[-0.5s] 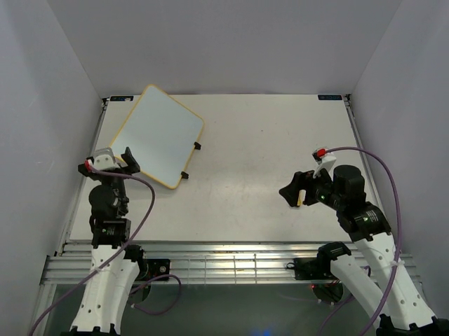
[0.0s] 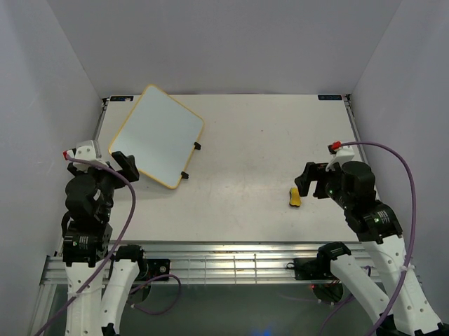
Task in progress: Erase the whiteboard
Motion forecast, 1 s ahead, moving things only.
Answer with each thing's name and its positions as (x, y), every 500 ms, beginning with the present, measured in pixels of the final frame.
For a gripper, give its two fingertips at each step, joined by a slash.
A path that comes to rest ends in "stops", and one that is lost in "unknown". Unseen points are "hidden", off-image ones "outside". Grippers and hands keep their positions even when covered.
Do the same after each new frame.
robot's left gripper: (104, 161)/(132, 155) (111, 181)/(138, 174) (109, 183)/(136, 175)
robot's right gripper: (296, 179)/(320, 177) (312, 181)/(339, 181) (317, 183)/(345, 184)

